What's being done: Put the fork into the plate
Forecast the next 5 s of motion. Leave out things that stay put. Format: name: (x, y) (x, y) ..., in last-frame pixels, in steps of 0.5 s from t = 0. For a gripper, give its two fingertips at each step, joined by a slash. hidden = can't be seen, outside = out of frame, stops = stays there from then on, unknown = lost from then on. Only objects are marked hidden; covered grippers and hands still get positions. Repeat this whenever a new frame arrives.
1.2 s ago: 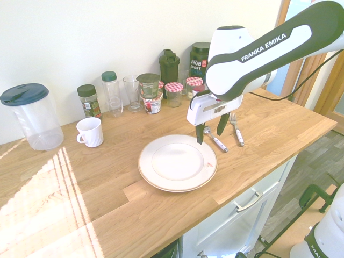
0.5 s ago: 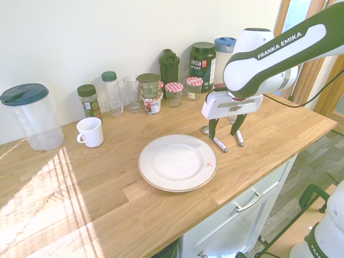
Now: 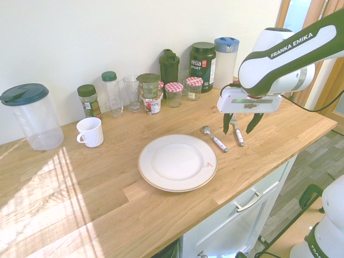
fork with white handle: (236, 129) (236, 129) (236, 129) (236, 129) (234, 129) (232, 128) (236, 123) (226, 120) (205, 120) (184, 143) (173, 158)
robot gripper: (225, 134)/(247, 133) (229, 137)/(251, 137) (228, 136)/(249, 137) (229, 137)/(244, 137) (231, 137)/(239, 137) (232, 136)/(238, 136) (237, 131)/(242, 131) (226, 128)/(231, 127) (204, 127)/(210, 125) (186, 150)/(191, 147) (176, 166)/(182, 162)

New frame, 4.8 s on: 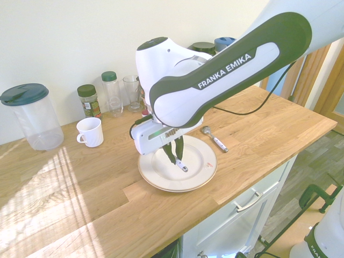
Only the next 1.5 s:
fork with white handle: (171, 156) (175, 161) (177, 164) (178, 165)
robot gripper: (175, 163)/(180, 160) (179, 169)/(184, 166) (180, 171)/(186, 168) (181, 173)/(187, 169)

